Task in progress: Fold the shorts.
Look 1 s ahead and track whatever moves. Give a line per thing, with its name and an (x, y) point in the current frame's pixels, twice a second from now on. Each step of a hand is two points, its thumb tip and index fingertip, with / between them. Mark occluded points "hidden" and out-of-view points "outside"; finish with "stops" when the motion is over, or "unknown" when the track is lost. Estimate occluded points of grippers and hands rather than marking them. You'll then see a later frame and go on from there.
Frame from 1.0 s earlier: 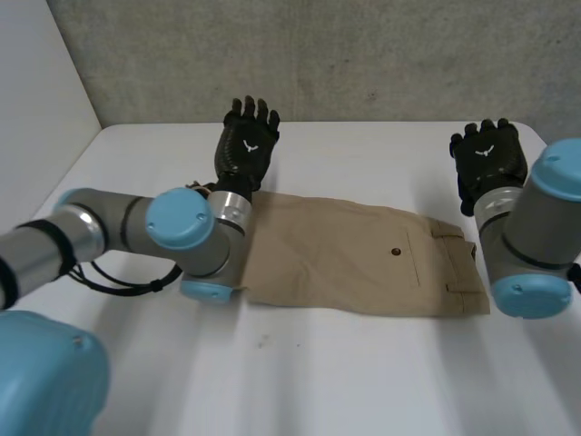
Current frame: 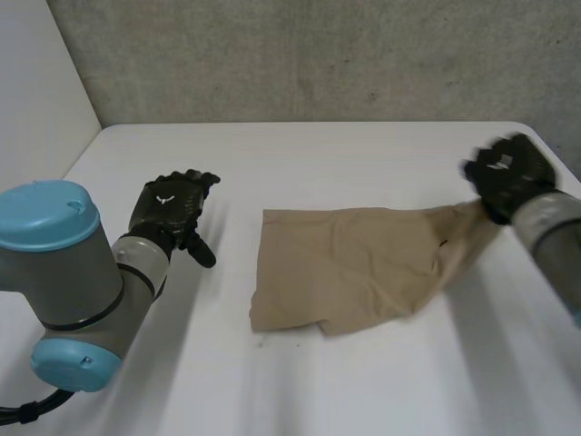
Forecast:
tan shorts: (360, 264) (303, 275) (306, 279)
left robot hand: (211, 263)/(219, 180) (199, 253)/(205, 171) (263, 287)/(275, 208)
right robot hand: (483, 203)/(466, 173) (259, 308)/(221, 275) (341, 287)/(320, 218)

